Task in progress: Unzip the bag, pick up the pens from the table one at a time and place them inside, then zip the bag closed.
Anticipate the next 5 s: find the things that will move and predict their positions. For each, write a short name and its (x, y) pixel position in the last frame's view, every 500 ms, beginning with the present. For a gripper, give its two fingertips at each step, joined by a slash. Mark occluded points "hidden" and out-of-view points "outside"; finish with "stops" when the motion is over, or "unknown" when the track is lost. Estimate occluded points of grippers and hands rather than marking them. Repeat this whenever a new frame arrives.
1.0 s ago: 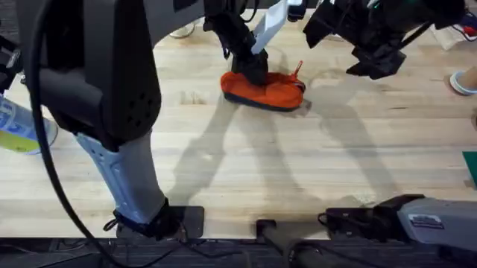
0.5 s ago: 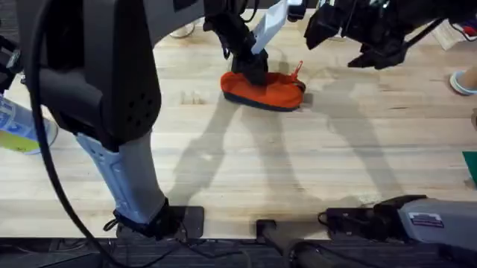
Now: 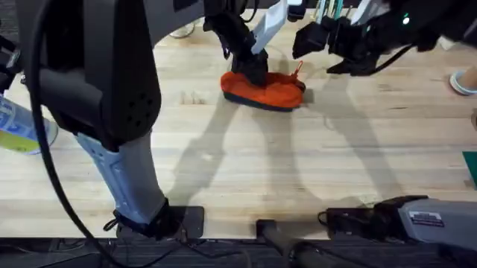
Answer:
robot's right gripper: (298, 54)/(329, 68) (291, 63)/(318, 75) (278, 67)/(305, 77) (287, 72)/(296, 76) (291, 74)/(291, 74) (304, 71)/(304, 71) (316, 72)/(316, 72) (324, 72)/(324, 72) (318, 99)/(318, 99) (321, 97)/(321, 97) (325, 76)/(347, 85)

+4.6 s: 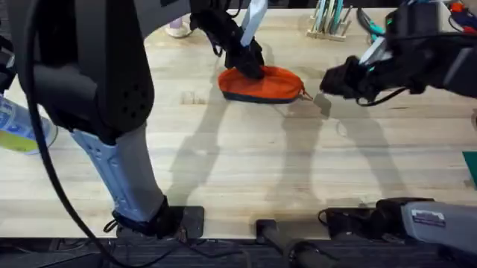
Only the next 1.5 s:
robot's left gripper: (265, 73)/(265, 73) (266, 72)/(266, 75) (266, 60)/(267, 85) (257, 54)/(263, 79)
robot's right gripper: (323, 90)/(325, 90) (322, 76)/(351, 86) stops

